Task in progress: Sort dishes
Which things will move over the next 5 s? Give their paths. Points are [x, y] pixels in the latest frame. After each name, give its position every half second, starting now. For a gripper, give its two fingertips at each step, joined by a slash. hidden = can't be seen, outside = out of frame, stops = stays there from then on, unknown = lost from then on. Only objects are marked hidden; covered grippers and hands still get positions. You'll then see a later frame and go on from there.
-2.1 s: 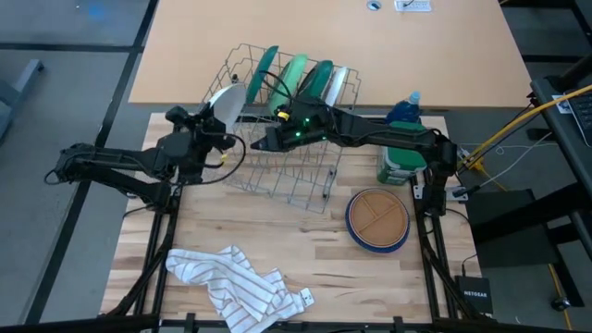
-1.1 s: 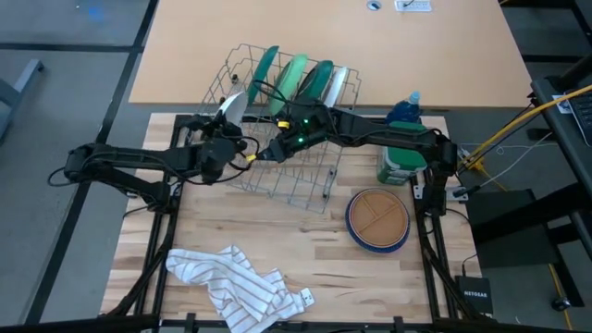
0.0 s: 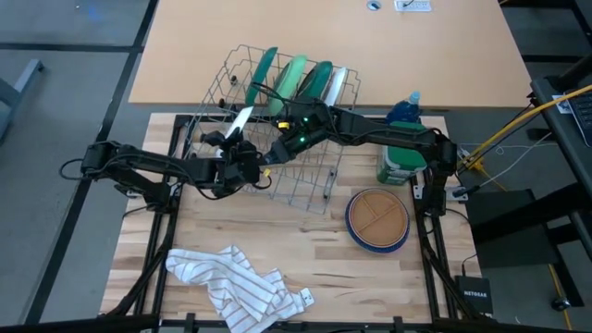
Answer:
robot's left gripper: [240, 129]/[242, 130] [240, 129]/[248, 135] [242, 132]/[251, 139] [236, 141]/[246, 149] [262, 176]/[266, 188] [260, 182]/[263, 193] [261, 189]/[264, 200] stops
robot's right gripper: [257, 166]/[259, 165] [258, 167]/[260, 166] [261, 161]/[262, 160] [287, 142]/[288, 137] [332, 189]/[335, 182] [351, 228]/[355, 220] [369, 238]/[373, 231] [365, 246]/[369, 240] [365, 243]/[369, 237] [360, 245]/[364, 240] [356, 249]/[361, 244]

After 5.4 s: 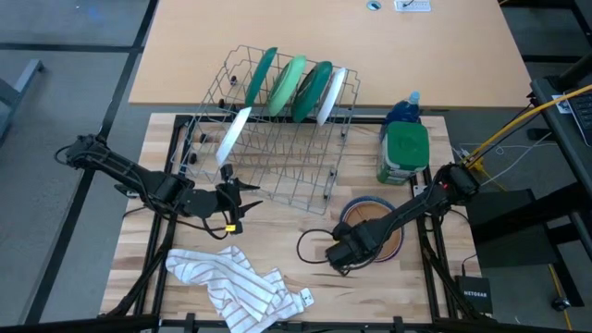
brown divided plate: [372, 230] [368, 240] [368, 245] [365, 249] [367, 254] [360, 253] [360, 252] [355, 253] stops
pink plate: [372, 231] [368, 240] [368, 246] [365, 249] [368, 255] [360, 253] [360, 253] [355, 254] stops
blue patterned plate: [371, 228] [368, 236] [367, 240] [364, 244] [365, 248] stops
magenta plate: [373, 229] [370, 237] [369, 241] [367, 247] [368, 251] stops
robot's left gripper: [260, 189]/[262, 201] [260, 189]/[262, 201] [260, 189]/[261, 201] [259, 189]/[261, 201] [260, 193]/[261, 205] [268, 216]/[266, 228] [294, 247]/[290, 259] [310, 259]/[307, 271] [325, 258]/[323, 269] [326, 252]/[325, 263] [323, 260]/[320, 271]
robot's right gripper: [353, 255]/[356, 251] [349, 264]/[352, 260] [349, 268]/[350, 266] [342, 266]/[344, 265] [342, 267]/[343, 266] [337, 269]/[339, 268] [338, 269]/[340, 267] [333, 271]/[335, 270] stops

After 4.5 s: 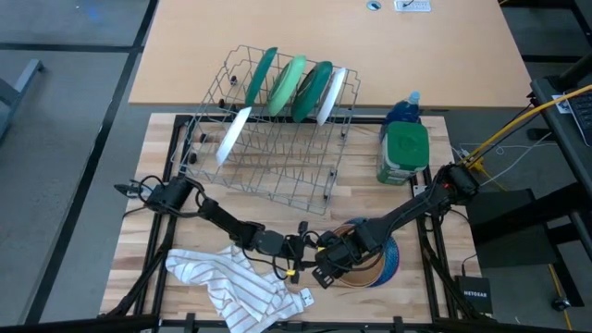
brown divided plate: [354, 255] [355, 256] [360, 259] [367, 266] [361, 260] [356, 256] stops
pink plate: [354, 256] [355, 257] [360, 260] [367, 266] [361, 260] [356, 256] stops
robot's left gripper: [326, 252]/[325, 263] [323, 260]/[320, 271] [321, 261]/[319, 272] [322, 261]/[319, 272] [322, 261]/[319, 272] [324, 265]/[321, 277] [325, 256]/[323, 267] [324, 260]/[322, 271] [324, 262]/[321, 274] stops
robot's right gripper: [330, 273]/[332, 272] [332, 274]/[334, 273] [334, 277]/[336, 276] [344, 287]/[345, 286] [343, 284]/[345, 283] [332, 271]/[334, 270] [328, 273]/[329, 272] stops

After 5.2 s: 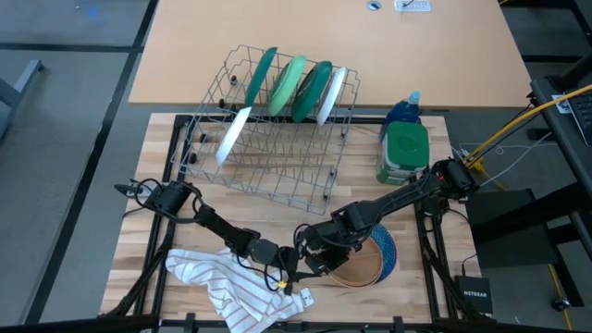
brown divided plate: [352, 256] [352, 259] [352, 260] [353, 249] [353, 229] [353, 203] [344, 170] [328, 151] [316, 151] [307, 151] [308, 151]
robot's left gripper: [323, 265]/[321, 276] [322, 264]/[319, 275] [318, 266]/[315, 277] [317, 268]/[313, 279] [308, 248]/[306, 260] [291, 229]/[288, 241] [277, 210]/[276, 224] stops
robot's right gripper: [327, 273]/[329, 272] [326, 273]/[328, 272] [326, 274]/[328, 273] [331, 264]/[333, 263] [335, 236]/[336, 236] [336, 219]/[337, 219] [332, 180]/[333, 179] [305, 175]/[306, 173] [293, 170]/[293, 169] [297, 168]/[297, 167] [298, 167]/[299, 166]

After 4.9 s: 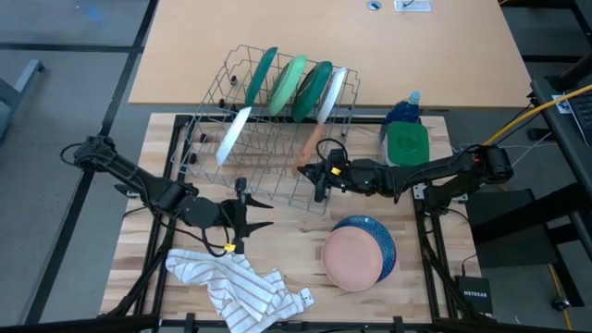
brown divided plate: [308, 151] [309, 152] [310, 152] [314, 153] [316, 154] [315, 156] [317, 156] [319, 160] [315, 163] stops
robot's right gripper: [298, 167]/[298, 166] [300, 171]/[300, 170] [303, 169]/[303, 168] [307, 170]/[307, 170] [305, 173]/[306, 172] [306, 179]/[306, 178] [309, 182]/[309, 181] [314, 185]/[314, 184] [314, 190]/[314, 189] [316, 194]/[318, 188] [318, 199]/[319, 194]

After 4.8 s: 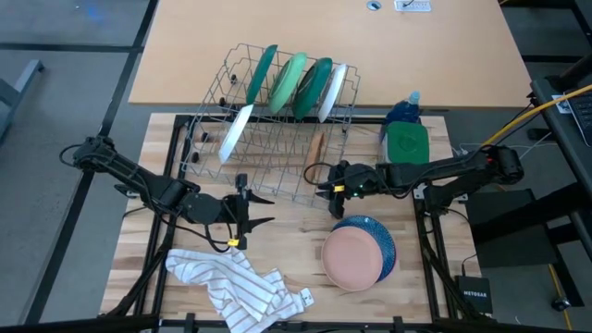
pink plate: [352, 259] [352, 259] [352, 259] [352, 259] [352, 259] [352, 259] [352, 259] [352, 258] [352, 254] [345, 253] [335, 252]
robot's left gripper: [274, 203]/[274, 217] [273, 204]/[273, 217] [260, 201]/[259, 213] [268, 227]/[263, 238] [300, 259]/[293, 269] [323, 266]/[316, 275] [325, 261]/[318, 268] [327, 260]/[320, 266] [327, 262]/[324, 264] [323, 269]/[323, 269] [323, 269]/[323, 269]
robot's right gripper: [317, 194]/[318, 189] [322, 212]/[323, 209] [334, 255]/[335, 254] [334, 268]/[335, 267] [332, 266]/[334, 265] [340, 269]/[342, 268] [342, 268]/[345, 268] [342, 268]/[344, 268] [342, 268]/[344, 267] [327, 264]/[329, 263] [325, 255]/[324, 252]

